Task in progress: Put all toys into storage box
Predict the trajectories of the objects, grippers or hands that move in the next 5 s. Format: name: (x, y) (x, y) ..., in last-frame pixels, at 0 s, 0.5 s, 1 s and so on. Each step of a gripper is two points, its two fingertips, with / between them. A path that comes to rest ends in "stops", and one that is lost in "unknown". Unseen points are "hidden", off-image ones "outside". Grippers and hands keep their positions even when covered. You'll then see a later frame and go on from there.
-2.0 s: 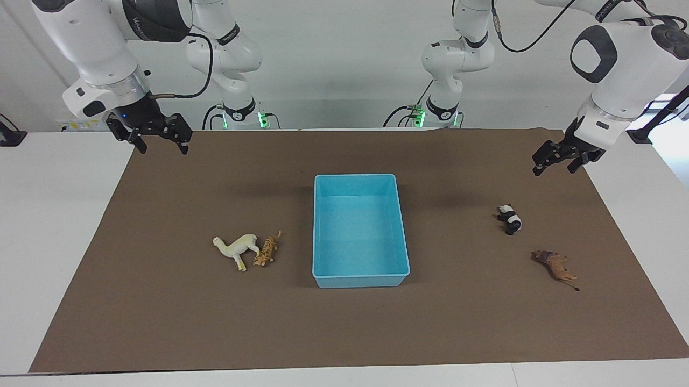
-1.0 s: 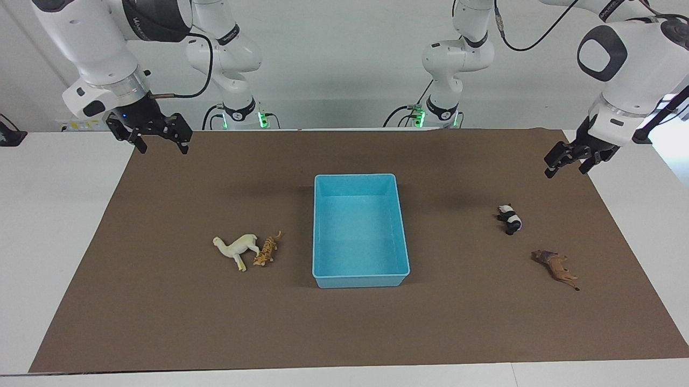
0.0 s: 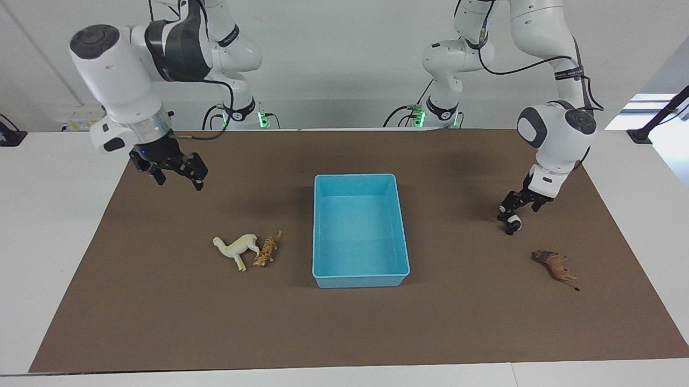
black and white toy panda: (509, 219) (509, 219) (510, 219) (509, 224) (465, 224) (407, 217) (380, 217) (376, 226) stops
cream toy llama: (237, 249) (237, 249) (237, 249) (237, 249) (237, 249) (236, 249) (231, 246) (245, 235) (315, 213) (357, 223) (355, 248)
robot's left gripper: (509, 216)/(534, 211) (499, 222)/(523, 216) (504, 224)/(517, 221) (510, 228)/(523, 223) (455, 232)/(466, 224) (397, 224)/(408, 216) (371, 219)/(389, 208) (462, 225)/(482, 208) (565, 226)/(591, 215) (552, 259)/(577, 249) (549, 266)/(571, 256)
robot's right gripper: (165, 185)/(200, 190) (211, 218)/(233, 236) (218, 223)/(236, 243) (226, 233)/(242, 253) (231, 239)/(247, 258) (236, 243)/(245, 252) (230, 242)/(241, 249) (228, 231)/(241, 237) (325, 202)/(341, 204) (350, 216)/(366, 218) (328, 211)/(360, 215)

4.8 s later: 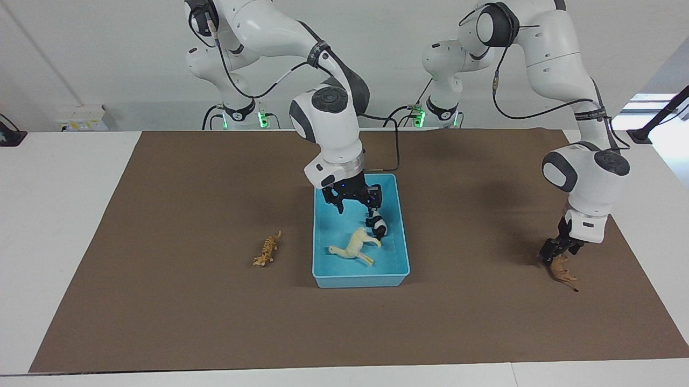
orange toy tiger: (267, 249) (267, 249) (267, 249) (267, 250) (268, 251) (272, 252) (309, 229) (354, 224) (367, 248) stops
brown toy lion: (557, 267) (549, 269) (507, 261) (416, 241) (383, 242) (370, 263) stops
robot's left gripper: (549, 264)/(573, 253) (549, 266)/(566, 258) (501, 265)/(514, 253) (394, 236)/(408, 224) (382, 231)/(403, 215) (479, 211)/(501, 195) (527, 158)/(557, 151) (524, 145)/(556, 140) (531, 142)/(564, 139) (525, 148)/(558, 146) (525, 147)/(559, 145)
robot's right gripper: (343, 213)/(370, 216) (268, 220)/(302, 224) (243, 224)/(273, 232) (249, 239)/(277, 246) (255, 250)/(282, 257) (271, 252)/(280, 254) (302, 228)/(311, 230) (371, 216)/(380, 217) (344, 209)/(376, 214) (261, 190)/(300, 190) (162, 158)/(203, 154)

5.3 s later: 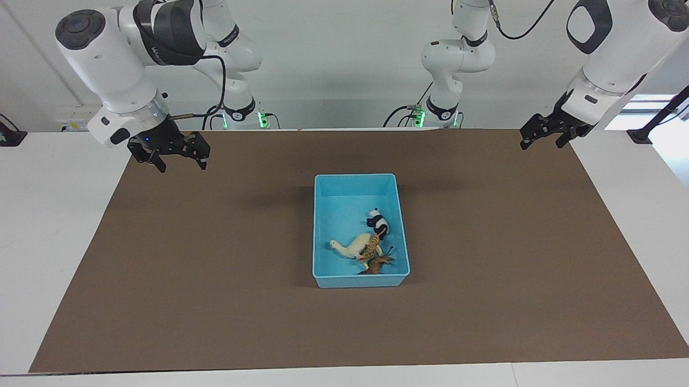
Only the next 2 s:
robot's right gripper: (165, 170)/(202, 167) (158, 171)/(195, 169) (148, 169)/(186, 170) (151, 165)/(189, 164) (151, 164)/(188, 164)

